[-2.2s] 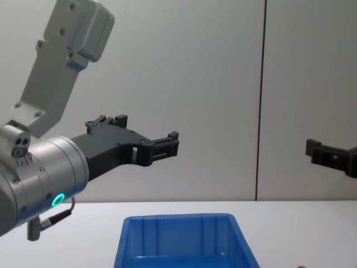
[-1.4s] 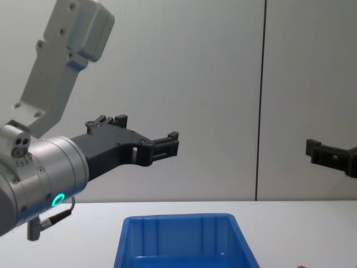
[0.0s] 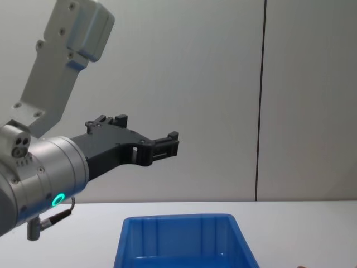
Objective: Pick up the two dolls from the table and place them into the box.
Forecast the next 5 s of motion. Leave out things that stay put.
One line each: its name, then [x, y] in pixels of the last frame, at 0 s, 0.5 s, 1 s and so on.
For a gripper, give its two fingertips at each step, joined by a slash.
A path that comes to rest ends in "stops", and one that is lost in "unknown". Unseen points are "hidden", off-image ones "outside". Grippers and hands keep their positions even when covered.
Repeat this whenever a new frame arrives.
pinkish animal figurine: hidden hidden hidden hidden hidden [355, 265] [355, 265] [353, 260] [351, 212] [330, 169] [265, 185]
right gripper: outside outside outside outside outside outside outside outside [353, 226]/[356, 219] [320, 178]/[339, 171] [256, 196]/[276, 188]

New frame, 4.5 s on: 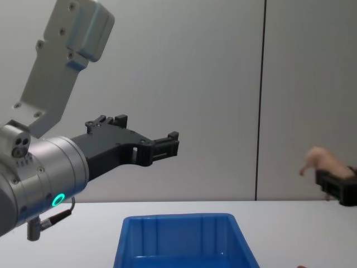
pinkish animal figurine: [330, 169] [265, 185] hidden hidden hidden hidden hidden hidden hidden hidden hidden
right gripper: [320, 178]/[339, 171] [256, 196]/[276, 188] [201, 231]/[226, 218] [181, 252]/[217, 234] [209, 237]/[254, 217] [248, 234]/[292, 219] [302, 251]/[333, 250] [335, 261]/[356, 267] outside outside outside

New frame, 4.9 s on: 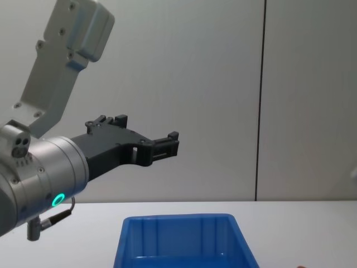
brown lion figurine: [302, 267] [298, 245] [295, 224] [292, 202] [250, 201] [213, 238] [192, 265] stops
left gripper: [123, 122]/[175, 143] [123, 122]/[175, 143] [123, 122]/[175, 143] [123, 122]/[175, 143] [123, 122]/[175, 143] [123, 122]/[175, 143] [123, 122]/[175, 143] [112, 131]/[164, 151] [84, 155]/[139, 173] [57, 179]/[113, 194] [40, 205]/[97, 219]
right gripper: outside outside outside [279, 209]/[298, 199] [237, 208]/[256, 198] [205, 238]/[229, 221] [196, 239]/[232, 216] [226, 215]/[259, 196] [274, 210]/[297, 193] [321, 206]/[334, 191] [350, 203]/[356, 190]

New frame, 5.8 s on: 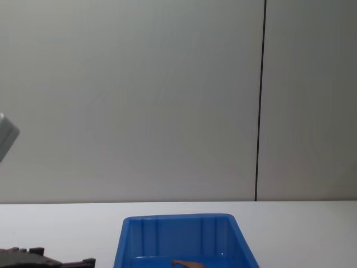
blue toy: hidden hidden hidden hidden hidden hidden [59, 261] [75, 216] [110, 188] [154, 180] [173, 248]
left gripper: [39, 254]/[91, 266] outside outside outside outside outside [57, 259]/[75, 265] [73, 213]/[90, 217] [110, 184]/[125, 187] [157, 176]/[170, 177] [192, 177]/[206, 178]

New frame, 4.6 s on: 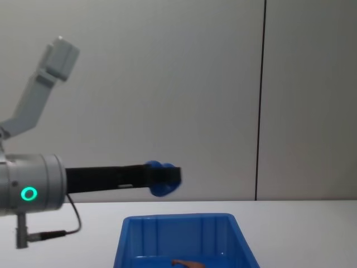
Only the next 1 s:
blue toy: [162, 178] [175, 265] [175, 266]
left gripper: [167, 174]/[178, 175] [199, 178]/[213, 179] [183, 162]/[197, 161]

